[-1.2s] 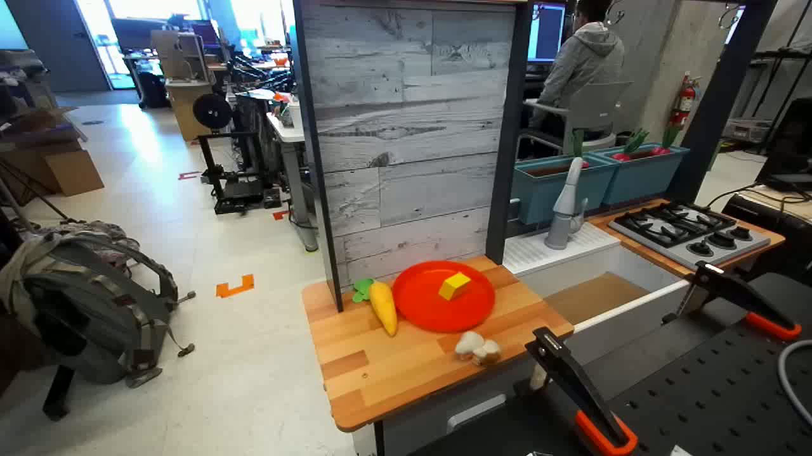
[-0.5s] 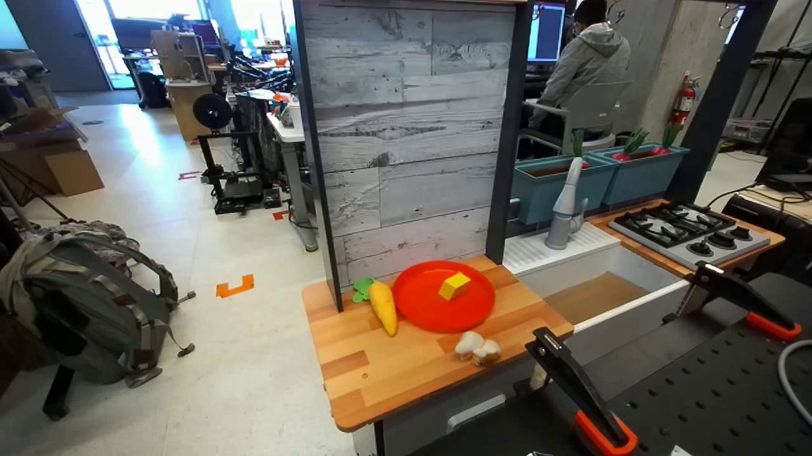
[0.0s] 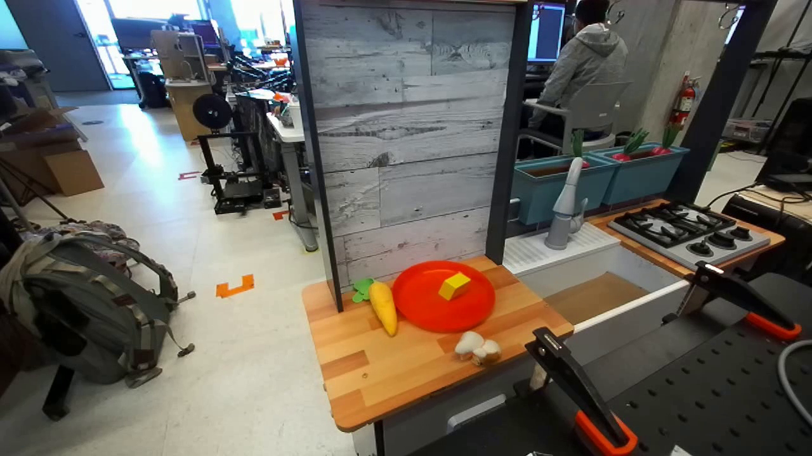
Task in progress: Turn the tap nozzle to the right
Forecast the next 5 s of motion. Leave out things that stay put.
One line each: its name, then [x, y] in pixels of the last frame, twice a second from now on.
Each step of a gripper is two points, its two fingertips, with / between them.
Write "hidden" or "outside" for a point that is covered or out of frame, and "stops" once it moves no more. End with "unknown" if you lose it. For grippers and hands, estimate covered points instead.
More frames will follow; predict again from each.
gripper: outside [667, 67]/[601, 48] [637, 123]/[581, 105] [622, 161]/[571, 145] [609, 178]/[560, 164] [588, 184]/[557, 175] [579, 181]/[567, 177] [594, 182]/[581, 181] [607, 181]/[595, 180] [613, 180]/[601, 180] [619, 178]/[604, 178]

